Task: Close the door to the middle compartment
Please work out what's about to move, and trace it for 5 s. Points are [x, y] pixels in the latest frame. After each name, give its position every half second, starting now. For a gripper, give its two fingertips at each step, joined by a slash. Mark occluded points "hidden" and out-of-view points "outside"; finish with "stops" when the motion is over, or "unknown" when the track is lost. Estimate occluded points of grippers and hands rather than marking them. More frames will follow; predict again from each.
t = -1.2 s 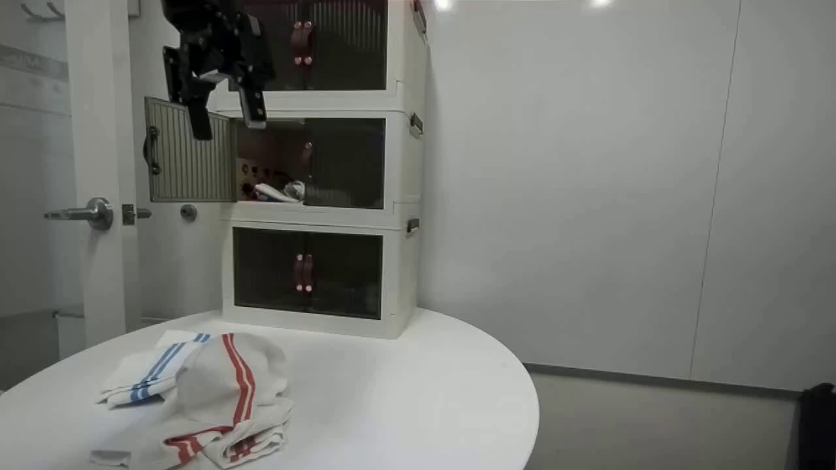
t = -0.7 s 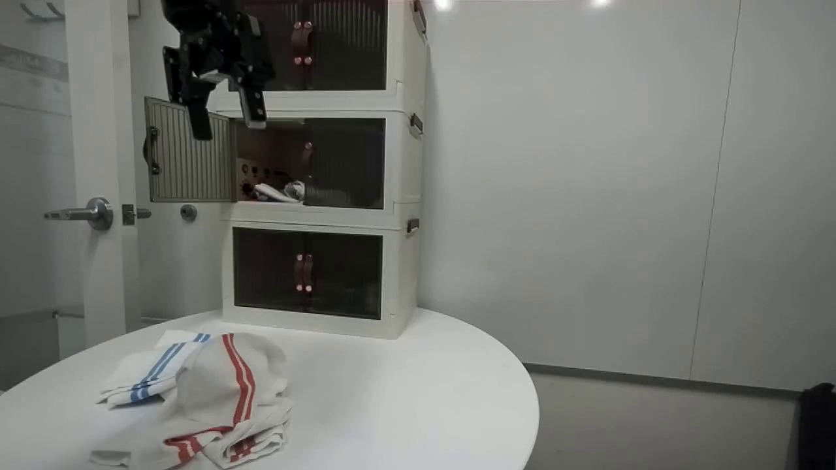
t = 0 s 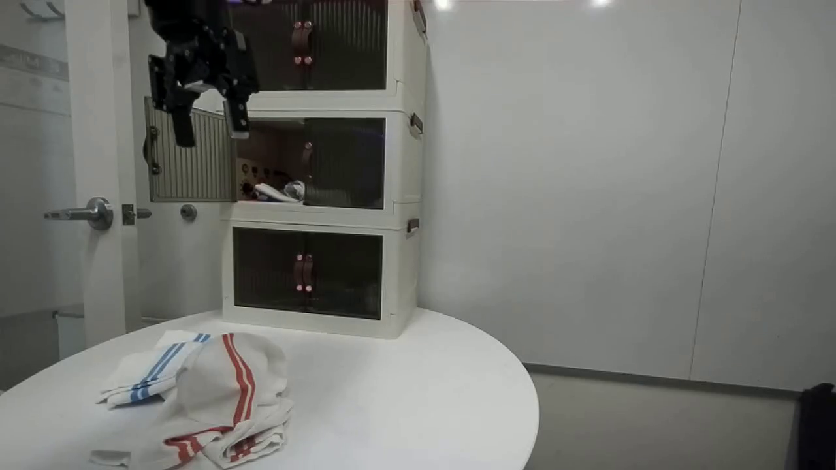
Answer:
ribbed translucent cabinet door: [189, 154] [189, 154] [189, 154] [189, 154] [189, 154] [189, 154] [189, 154] [194, 155] [210, 155] [247, 159] [258, 160]
gripper: [238, 139]/[189, 149] [221, 143]/[175, 147] [214, 129]/[171, 129] [196, 114]/[153, 112] [180, 99]/[137, 95] [171, 92]/[133, 85] [168, 110]/[134, 106] [201, 120]/[173, 131] [228, 110]/[205, 126] [262, 95]/[249, 117] [267, 102]/[254, 120]

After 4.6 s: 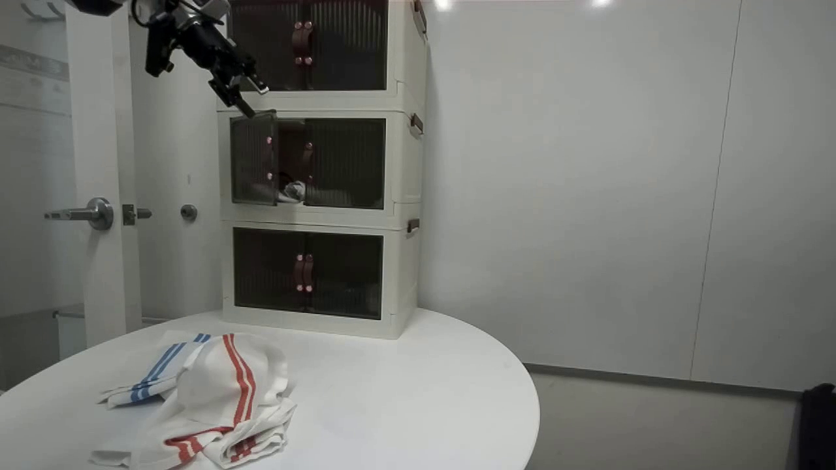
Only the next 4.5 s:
gripper: [267, 92]/[256, 115] [267, 106]/[252, 122] [277, 124]/[250, 130] [278, 140]/[252, 140] [291, 136]/[264, 135] [291, 142]/[263, 143] [281, 129]/[250, 132] [275, 124]/[234, 128] [277, 130]/[224, 124] [267, 134]/[206, 123]

